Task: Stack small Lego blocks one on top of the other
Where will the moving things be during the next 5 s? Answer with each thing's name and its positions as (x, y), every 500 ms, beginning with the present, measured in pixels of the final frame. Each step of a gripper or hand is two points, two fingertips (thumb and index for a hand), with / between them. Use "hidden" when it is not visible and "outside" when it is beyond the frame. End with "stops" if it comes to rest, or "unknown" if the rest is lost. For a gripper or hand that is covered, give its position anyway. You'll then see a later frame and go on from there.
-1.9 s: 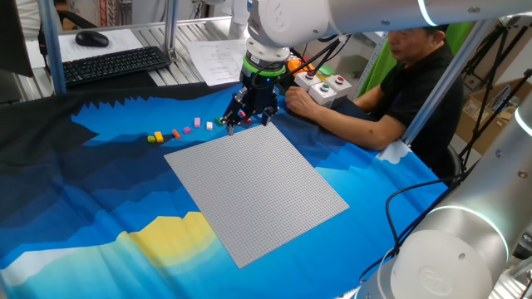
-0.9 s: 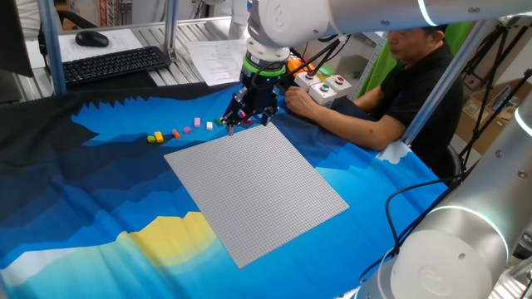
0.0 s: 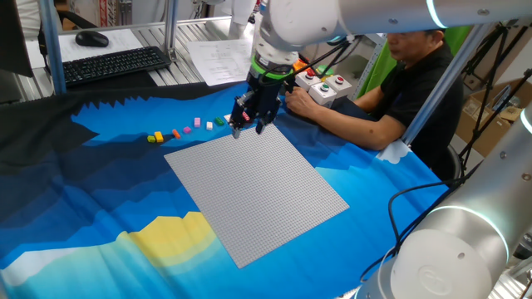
blue Lego brick: hidden hidden hidden hidden (247, 141) (232, 147) (228, 149) stops
human hand: (289, 91)/(286, 95) (289, 91)/(286, 95) (287, 94)/(283, 99) (273, 114)/(268, 118) (258, 133)/(254, 137) (239, 145)/(233, 150) (271, 109)/(266, 115) (283, 91)/(279, 96) stops
gripper: (234, 136)/(256, 133) (240, 138)/(249, 136) (240, 135)/(240, 135) (239, 117)/(239, 117) (240, 112)/(240, 112) (239, 112)/(239, 112) (239, 113)/(239, 113) (240, 114)/(240, 114) (241, 126)/(241, 126) (238, 133)/(238, 133) (237, 136)/(237, 136)

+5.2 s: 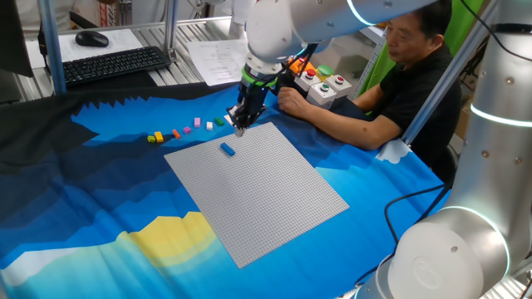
gripper: (238, 135)/(238, 135) (238, 136)/(238, 136) (237, 136)/(237, 136) (225, 138)/(229, 136) (223, 142)/(228, 140) (223, 146)/(228, 144) (224, 149)/(229, 146) stops

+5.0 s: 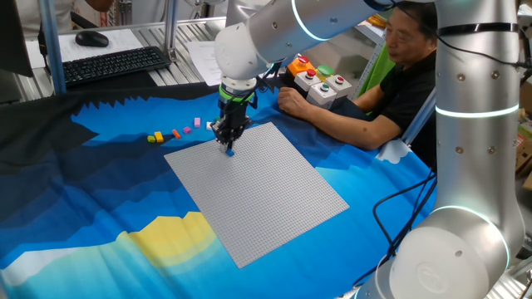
human hand: (283, 91)/(279, 96) (280, 94)/(274, 102) (275, 102)/(264, 115) stops

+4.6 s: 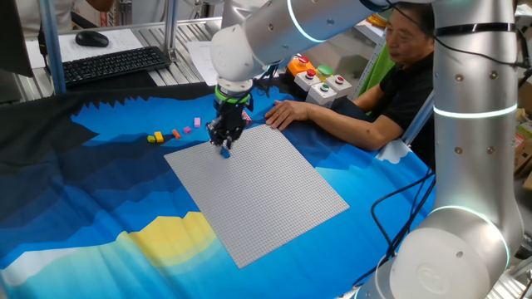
gripper: (220, 152)/(225, 150) (220, 148)/(230, 145) (222, 149)/(222, 149) (223, 141)/(223, 141) (227, 133)/(236, 130) (233, 118)/(243, 115) (242, 116)/(251, 112) (241, 117)/(250, 114) (244, 117)/(248, 116) stops

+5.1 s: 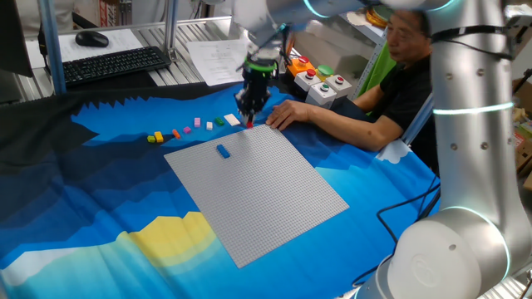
red Lego brick: (248, 122) (244, 135) (242, 145) (240, 148) stops
gripper: (247, 130)/(250, 129) (240, 139)/(243, 138) (240, 148)/(243, 147) (237, 149)/(241, 148) stops

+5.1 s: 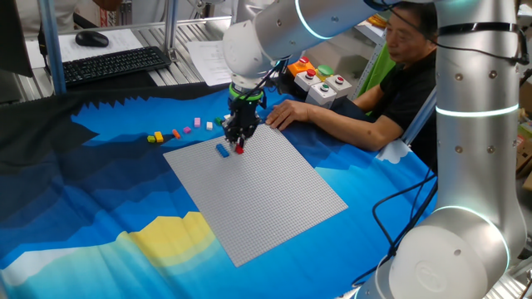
gripper: (234, 149)/(240, 147) (233, 148)/(243, 145) (236, 144)/(238, 143) (234, 144)/(234, 144) (234, 144)/(234, 144) (234, 144)/(234, 144) (235, 144)/(235, 144) (238, 146)/(238, 146) (237, 147)/(237, 147) (235, 136)/(235, 136) (230, 126)/(235, 124)

